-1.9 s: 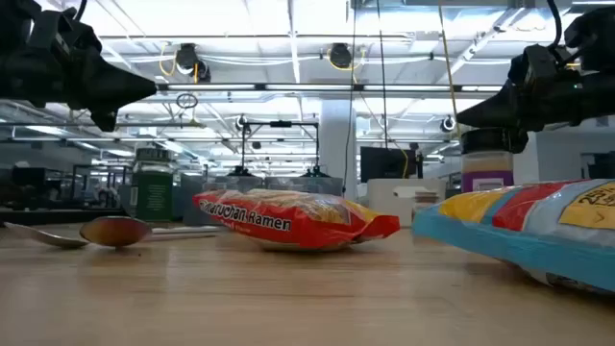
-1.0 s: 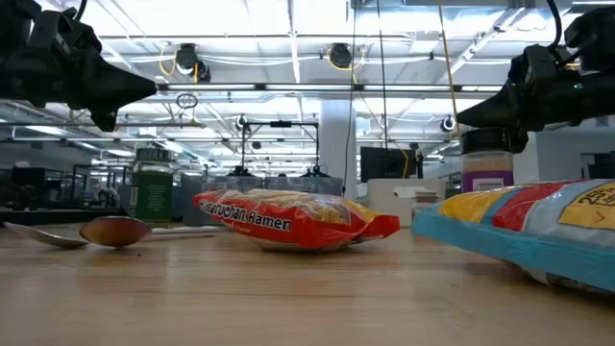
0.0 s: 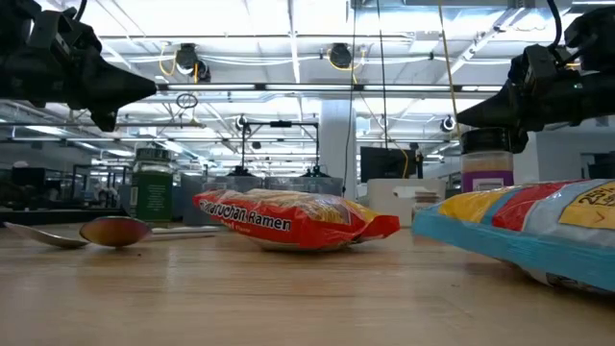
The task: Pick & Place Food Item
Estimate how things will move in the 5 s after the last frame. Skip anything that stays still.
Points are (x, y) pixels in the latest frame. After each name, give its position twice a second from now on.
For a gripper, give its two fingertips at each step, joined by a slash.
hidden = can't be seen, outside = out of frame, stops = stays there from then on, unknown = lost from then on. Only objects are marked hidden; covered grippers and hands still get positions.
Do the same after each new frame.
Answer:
robot's left gripper: (157, 89)/(156, 85) (157, 89)/(156, 85) (157, 89)/(156, 85) (157, 89)/(156, 85) (157, 89)/(156, 85) (157, 89)/(156, 85) (158, 68)/(156, 63) (158, 69)/(156, 65) (153, 52)/(150, 47) (151, 37)/(143, 24) (179, 35)/(162, 9)
robot's right gripper: (460, 141)/(460, 141) (460, 141)/(460, 141) (458, 131)/(458, 131) (471, 81)/(471, 81) (457, 45)/(457, 45) (398, 34)/(398, 34) (397, 23)/(397, 23) (390, 38)/(390, 38) (382, 47)/(382, 48) (362, 20)/(362, 34) (355, 30)/(356, 49)

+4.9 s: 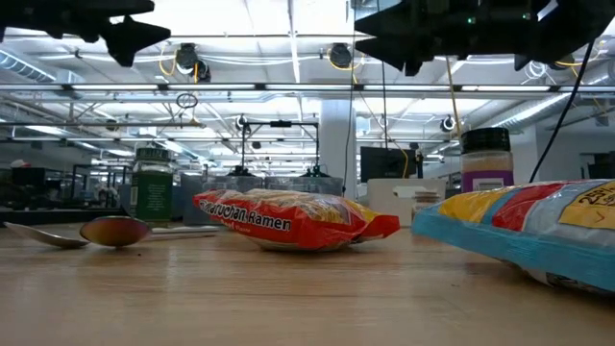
robot's left gripper: (174, 35)/(157, 9) (186, 84)/(178, 69) (171, 134)/(166, 128) (165, 135)/(165, 132) (158, 152)/(159, 144) (160, 149)/(160, 139) (160, 155)/(159, 145) (163, 149)/(163, 138) (162, 155)/(159, 138) (159, 157)/(158, 144) (161, 169)/(161, 157)
robot's right gripper: (353, 26)/(355, 45) (358, 43)/(358, 60) (357, 65)/(360, 79) (357, 67)/(360, 79) (357, 68)/(360, 79) (357, 73)/(361, 84) (357, 74)/(361, 85) (357, 77)/(361, 87) (358, 81)/(362, 91) stops

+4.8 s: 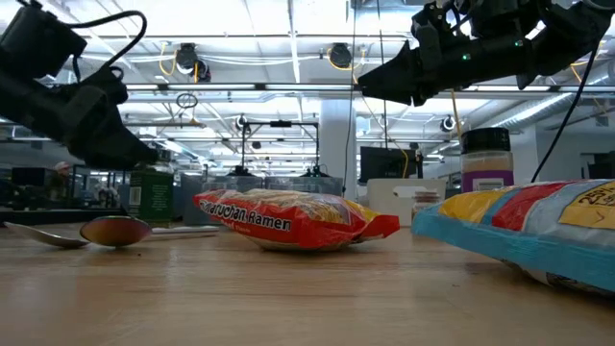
green spice jar: (151, 186) (151, 187) (152, 187) (152, 187) (151, 187) (151, 188) (152, 188) (160, 181) (191, 148) (218, 128) (246, 109)
robot's left gripper: (159, 170)/(160, 159) (160, 171)/(160, 158) (155, 183)/(156, 172) (157, 188)/(162, 182) (158, 195)/(165, 191) (160, 198)/(168, 197) (160, 206)/(168, 207) (167, 204)/(172, 203) (214, 153)/(213, 144) (247, 111)/(243, 101) (261, 116)/(258, 108)
robot's right gripper: (358, 82)/(362, 91) (358, 82)/(362, 92) (358, 83)/(362, 93) (358, 83)/(362, 93) (358, 83)/(362, 93) (358, 83)/(362, 93) (358, 85)/(363, 95) (358, 85)/(362, 95) (352, 55)/(354, 67) (325, 34)/(322, 53) (273, 42)/(273, 59)

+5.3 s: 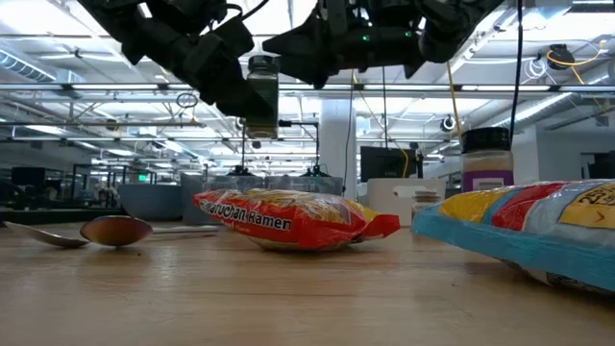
green spice jar: (262, 97) (265, 94) (267, 91) (270, 93) (275, 97) (281, 98) (286, 98) (314, 81) (353, 101) (384, 128) (398, 149)
robot's left gripper: (274, 116)/(271, 109) (280, 106)/(278, 99) (280, 106)/(278, 99) (283, 112)/(281, 105) (286, 115)/(284, 108) (285, 112)/(284, 104) (263, 102)/(260, 93) (231, 94)/(224, 83) (191, 86)/(183, 72) (190, 106)/(183, 91) (197, 95)/(190, 79)
robot's right gripper: (263, 48)/(265, 64) (264, 48)/(267, 64) (264, 45)/(266, 61) (265, 51)/(267, 63) (265, 55)/(267, 67) (265, 60)/(268, 71) (271, 61)/(274, 72) (304, 45)/(309, 51) (344, 72)/(351, 76) (383, 96)/(392, 102) (389, 119)/(400, 123)

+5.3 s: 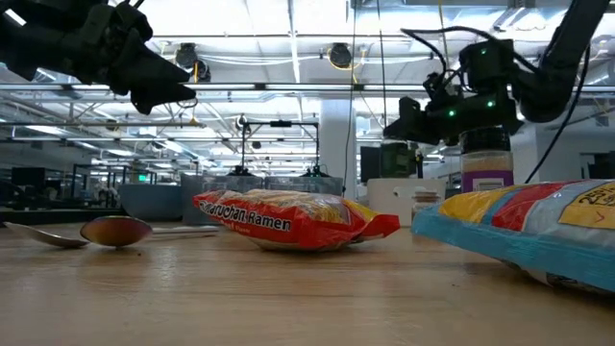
green spice jar: (395, 161) (381, 174) (381, 189) (382, 189) (378, 190) (375, 192) hidden hidden hidden hidden hidden
robot's right gripper: (386, 130)/(397, 134) (371, 147)/(383, 149) (372, 161)/(384, 163) (375, 160)/(388, 163) (366, 164)/(380, 165) (368, 166)/(382, 167) (368, 171)/(382, 172) (370, 172)/(385, 173) (367, 172)/(382, 174) (364, 171)/(382, 174) (362, 169)/(380, 171)

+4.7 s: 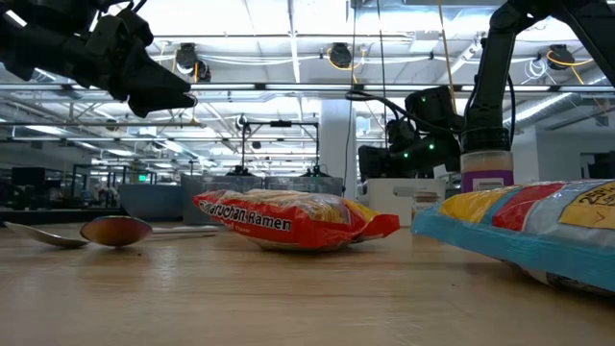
robot's left gripper: (196, 101)/(191, 88) (195, 103)/(191, 89) (195, 103)/(191, 89) (195, 103)/(191, 89) (197, 98)/(193, 84) (200, 77)/(193, 57) (187, 68)/(168, 40) (143, 76)/(125, 48) (57, 128)/(47, 101) outside outside
robot's right gripper: (364, 171)/(382, 173) (362, 168)/(380, 170) (362, 168)/(380, 170) (361, 148)/(379, 150) (341, 97)/(353, 105) (334, 37)/(334, 54) (338, 10)/(331, 32) (337, 7)/(329, 35) (338, 5)/(329, 36) (346, 11)/(333, 41) (356, 21)/(341, 50)

